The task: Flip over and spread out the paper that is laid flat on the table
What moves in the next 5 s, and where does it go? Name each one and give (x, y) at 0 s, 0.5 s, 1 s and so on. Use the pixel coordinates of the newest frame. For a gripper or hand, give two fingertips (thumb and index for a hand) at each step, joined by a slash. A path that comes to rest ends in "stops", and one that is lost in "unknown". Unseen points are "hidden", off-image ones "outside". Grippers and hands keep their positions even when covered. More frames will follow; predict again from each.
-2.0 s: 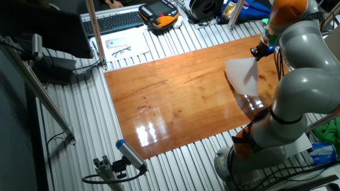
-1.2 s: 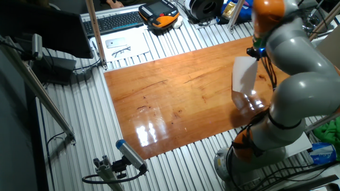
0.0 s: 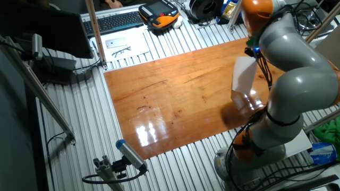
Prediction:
white sheet of paper: (244, 74) (239, 76) (234, 77) (230, 78) (230, 79) (229, 80) (229, 81) (227, 82) (224, 84) (220, 87) (217, 90)
gripper: (255, 60)/(255, 60) (247, 61)/(247, 61) (239, 61)/(239, 61) (235, 65)/(235, 65) (235, 67)/(235, 67) (235, 67)/(235, 67) (235, 67)/(235, 67) (234, 67)/(234, 67) (224, 68)/(224, 68) (213, 71)/(213, 71) (206, 78)/(206, 78)

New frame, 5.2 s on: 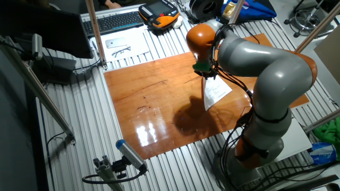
white sheet of paper: (216, 90) (216, 91) (216, 91) (215, 91) (213, 92) (209, 92) (205, 93) (203, 94) (201, 94) stops
gripper: (206, 78)/(206, 78) (206, 80)/(206, 80) (206, 80)/(206, 80) (205, 80)/(205, 80) (203, 80)/(203, 80) (193, 82)/(193, 82) (186, 85)/(186, 85) (185, 86)/(187, 87) (182, 85)/(190, 87) (182, 83)/(194, 86) (190, 84)/(197, 85)

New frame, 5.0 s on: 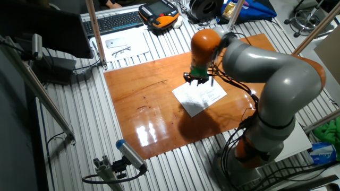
human hand: (117, 4)/(122, 7) (117, 4)/(122, 7) (117, 4)/(122, 7) (117, 4)/(122, 7) (117, 4)/(121, 7) (117, 4)/(121, 7) (118, 4)/(121, 8) (119, 6)/(120, 10) (120, 7)/(119, 12) (121, 9)/(120, 14) (123, 11)/(122, 16)
gripper: (191, 84)/(197, 84) (196, 84)/(196, 84) (201, 80)/(201, 80) (205, 78)/(205, 78) (207, 77)/(207, 77) (207, 77)/(207, 77) (208, 77)/(208, 77) (210, 75)/(210, 75) stops

